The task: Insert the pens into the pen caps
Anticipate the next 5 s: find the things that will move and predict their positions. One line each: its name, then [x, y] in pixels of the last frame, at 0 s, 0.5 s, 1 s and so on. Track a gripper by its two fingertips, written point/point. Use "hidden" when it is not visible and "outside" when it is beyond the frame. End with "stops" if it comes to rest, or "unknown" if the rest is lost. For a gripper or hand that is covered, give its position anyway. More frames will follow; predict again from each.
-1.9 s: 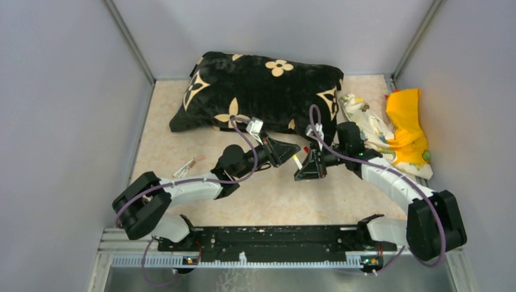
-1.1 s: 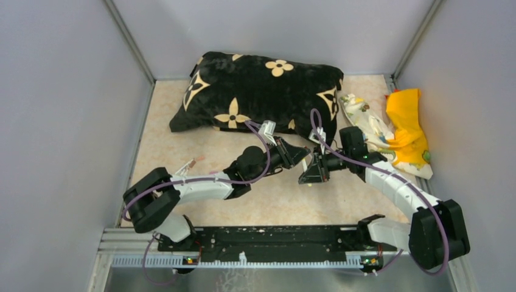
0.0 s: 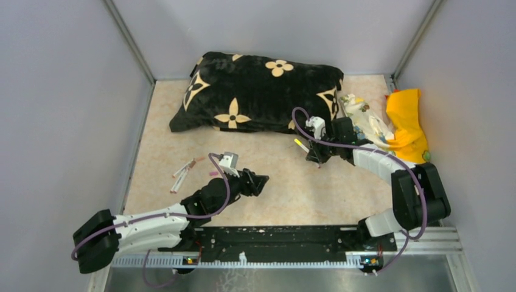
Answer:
white pen with pink tip: [181, 180] [181, 180] hidden hidden hidden hidden hidden [181, 180] [184, 180] [196, 177] [213, 166]
robot's left gripper: [255, 172]/[268, 176] [250, 172]/[264, 176] [245, 167]/[260, 170] [218, 149]/[234, 147] [191, 135]/[207, 140] [187, 160]/[194, 165] [183, 171]/[189, 175] [182, 177]/[188, 180] [185, 178]/[188, 180] [197, 176]/[198, 177] [214, 166]/[215, 167]
robot's right gripper: [307, 157]/[308, 157] [315, 155]/[318, 153] [312, 153]/[318, 148] [304, 154]/[307, 146] [301, 161]/[304, 151] [301, 163]/[303, 153] stops

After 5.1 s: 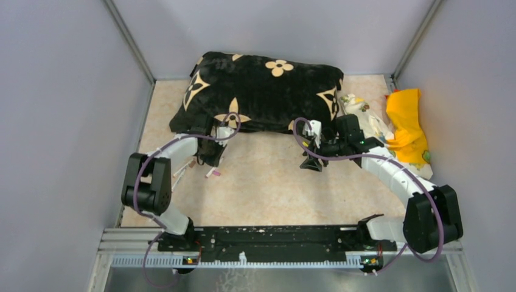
white pen with pink tip: [216, 164] [229, 162] [239, 165] [248, 176] [262, 176] [274, 169] [279, 165] [284, 164] [290, 162] stops
pink pen cap: [216, 173] [225, 177] [226, 177] [226, 177] hidden hidden hidden hidden hidden hidden hidden
robot's left gripper: [217, 164]/[218, 165] [231, 160]/[234, 162] [239, 164]/[241, 164] [247, 167]/[247, 167] [262, 170]/[263, 170] [274, 160]/[274, 160] [280, 160]/[280, 160] [260, 156]/[272, 159] [234, 177]/[248, 173] [223, 182]/[233, 175] [220, 180]/[229, 172]
robot's right gripper: [300, 166]/[302, 156] [301, 166]/[303, 157] [302, 165]/[304, 156] [297, 170]/[298, 160] [286, 176]/[288, 167] [276, 175]/[280, 169] [276, 171]/[276, 171] [279, 165]/[279, 165] [289, 165]/[289, 165] stops

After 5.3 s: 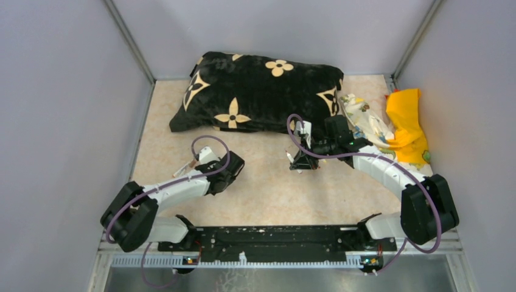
robot's left gripper: [222, 181]/[229, 176] [226, 177]/[228, 176] [243, 176]/[247, 176] [252, 172]/[259, 174] [265, 180]/[266, 180] [258, 180]/[258, 180] [249, 174]/[249, 174] [249, 166]/[249, 166] [244, 162]/[249, 162] [243, 169]/[256, 169] [247, 169]/[258, 169]

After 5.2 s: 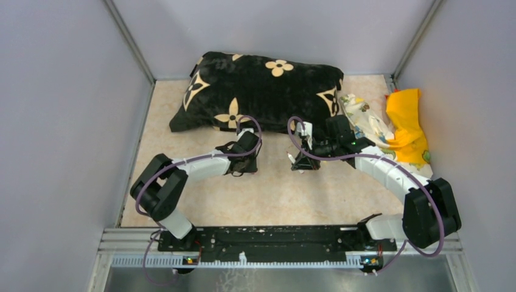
pink pen cap: [252, 170] [252, 170] [252, 170] [259, 162] [261, 158] [263, 155] [269, 153] [278, 152] stops
robot's left gripper: [249, 168]/[255, 168] [249, 168]/[254, 169] [252, 169]/[252, 169] [259, 160]/[259, 160] [258, 154]/[258, 154] [262, 153]/[262, 153] [268, 148]/[268, 148] [277, 147]/[277, 147] stops
robot's right gripper: [292, 166]/[292, 166] [292, 166]/[292, 166] [292, 167]/[292, 166] [291, 168]/[291, 167] [290, 171]/[290, 171] [290, 172]/[290, 172] [290, 173]/[290, 172] [287, 171]/[287, 171] [283, 171]/[283, 170] stops

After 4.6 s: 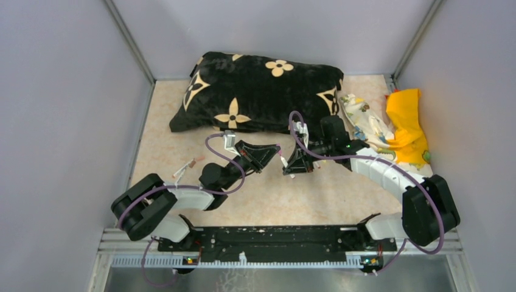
pink pen cap: [279, 150] [279, 149] [280, 151] [284, 150] [287, 149] hidden hidden hidden [233, 196] [223, 205] [218, 210]
robot's left gripper: [279, 146]/[279, 146] [279, 147]/[279, 147] [280, 147]/[280, 147] [283, 150]/[285, 151] [277, 145]/[281, 151] [268, 150]/[274, 158] [263, 151]/[272, 158] [250, 160]/[267, 163] [240, 178]/[251, 173] [218, 200]/[232, 191] [215, 211]/[226, 202]

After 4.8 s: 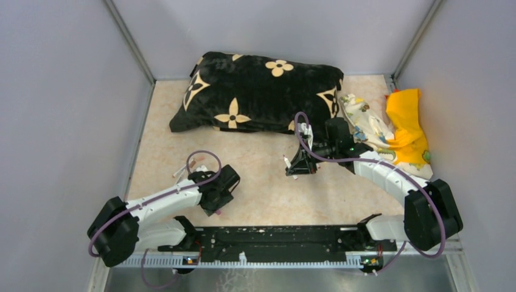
white pen with pink tip: [289, 167] [289, 166] [289, 166] [289, 166] [286, 169] [282, 173] [278, 178] [275, 180] [272, 183] stops
pink pen cap: [217, 211] [220, 209] [225, 207] [244, 187] hidden hidden hidden hidden [263, 168] stops
robot's left gripper: [214, 211]/[227, 201] [217, 209]/[222, 206] [222, 207]/[225, 205] [237, 193]/[237, 192] [253, 170]/[253, 170] [254, 166]/[255, 166] [256, 166]/[256, 166] [261, 164]/[261, 164] stops
robot's right gripper: [286, 171]/[286, 171] [286, 171]/[286, 170] [286, 171]/[286, 170] [286, 171]/[286, 170] [284, 169]/[284, 169] [277, 179]/[278, 179] [272, 188]/[272, 188] [267, 191]/[267, 191] stops

